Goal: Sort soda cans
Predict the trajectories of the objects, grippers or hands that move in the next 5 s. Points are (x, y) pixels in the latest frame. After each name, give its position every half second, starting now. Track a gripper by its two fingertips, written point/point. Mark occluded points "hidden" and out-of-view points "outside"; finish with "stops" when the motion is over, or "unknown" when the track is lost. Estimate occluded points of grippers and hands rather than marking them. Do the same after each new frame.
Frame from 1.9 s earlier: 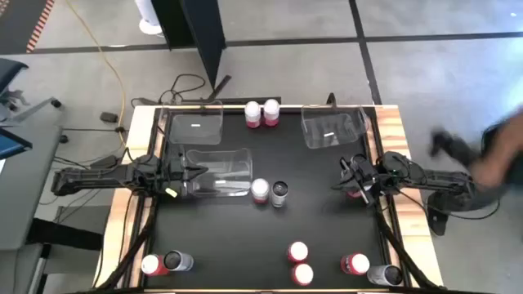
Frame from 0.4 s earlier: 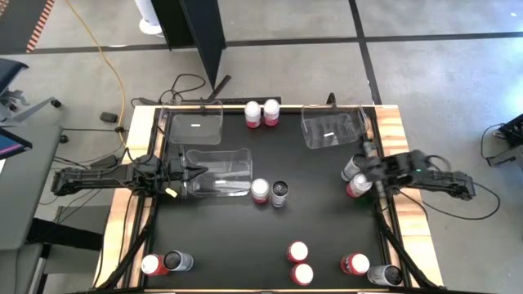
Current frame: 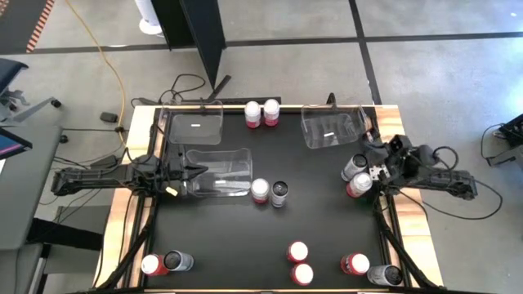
slim silver can: (354, 167) (354, 167) (354, 167) (354, 167) (354, 167) (354, 167) (353, 167) (347, 160) (334, 142) (315, 100) (309, 107)
robot's left gripper: (209, 169)/(209, 170) (209, 168)/(209, 169) (208, 165)/(208, 166) (205, 160)/(205, 162) stops
robot's right gripper: (359, 145)/(359, 143) (369, 135)/(368, 133) (347, 134)/(348, 131) (350, 153)/(353, 147) (350, 167)/(363, 151) (353, 169)/(368, 154) (347, 171)/(361, 158) (348, 170)/(357, 162) (337, 151)/(346, 142) (315, 102)/(325, 93) (303, 109)/(312, 100)

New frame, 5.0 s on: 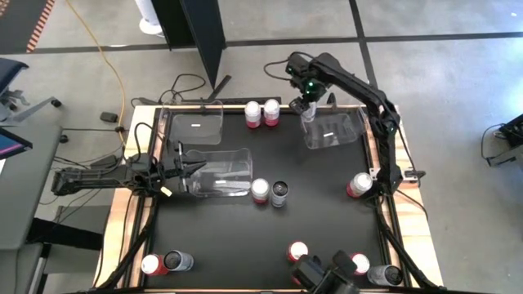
slim silver can: (309, 107) (304, 112) (303, 113) stops
robot's right gripper: (303, 109)/(312, 100) (298, 112)/(308, 105) (296, 115)/(307, 109) (293, 116)/(307, 106) (291, 111)/(305, 100) (290, 112)/(302, 96) (274, 163)/(276, 141) (274, 196)/(273, 171) (276, 201)/(276, 178) (278, 199)/(279, 178) (280, 200)/(280, 180)

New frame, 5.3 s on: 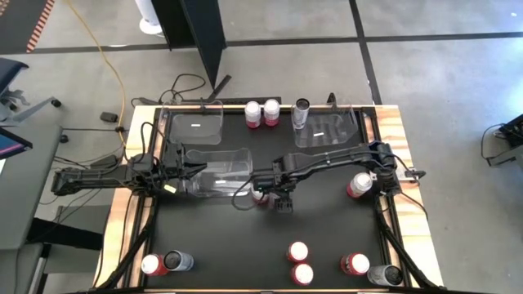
slim silver can: (278, 194) (277, 194) hidden hidden hidden (303, 126) (303, 121) (312, 120) (321, 115) (328, 111) (323, 111)
robot's right gripper: (280, 201)/(280, 181) (278, 199)/(278, 183) (284, 198)/(283, 183) (296, 170)/(298, 154) (313, 126)/(321, 113) (303, 126)/(309, 114) (299, 123)/(308, 113) (307, 125)/(316, 115) (316, 117)/(326, 108) (325, 112)/(337, 105) (316, 112)/(326, 105)

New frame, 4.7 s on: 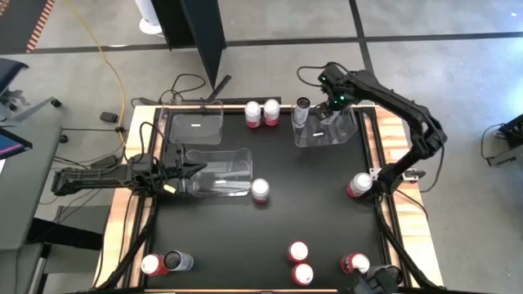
slim silver can: (332, 111) (318, 110) stops
robot's right gripper: (324, 112)/(335, 106) (313, 110)/(323, 104) (313, 108)/(324, 103) (312, 109)/(323, 104) (310, 108)/(322, 103) (308, 107)/(322, 102) (308, 107)/(322, 101) (310, 103)/(324, 96) (311, 96)/(325, 88) (313, 102)/(326, 91) (299, 144)/(306, 126)

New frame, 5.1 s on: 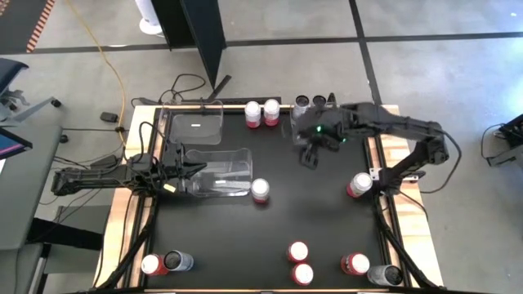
red soda can: (260, 191) (260, 191) (260, 191) (260, 191) (261, 190) (261, 189) (251, 177) (241, 165) (237, 162) (239, 165) (239, 166)
robot's right gripper: (292, 151)/(298, 133) (271, 184)/(273, 165) (261, 194)/(262, 174) (257, 198)/(258, 179) (259, 199)/(260, 183) (260, 198)/(260, 182) (245, 184)/(244, 166) (237, 166)/(237, 150) stops

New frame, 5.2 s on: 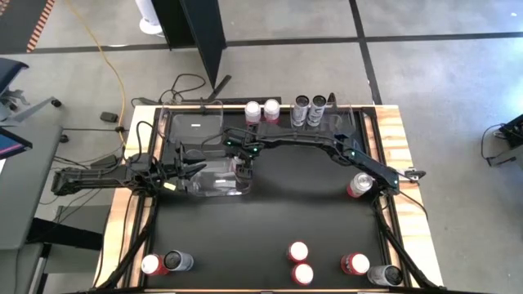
robot's right gripper: (238, 169)/(240, 153) (238, 171)/(240, 152) (241, 169)/(243, 152) (241, 163)/(243, 145) (251, 112)/(258, 95) (265, 101)/(272, 88) (268, 110)/(274, 97) (268, 115)/(273, 101) stops

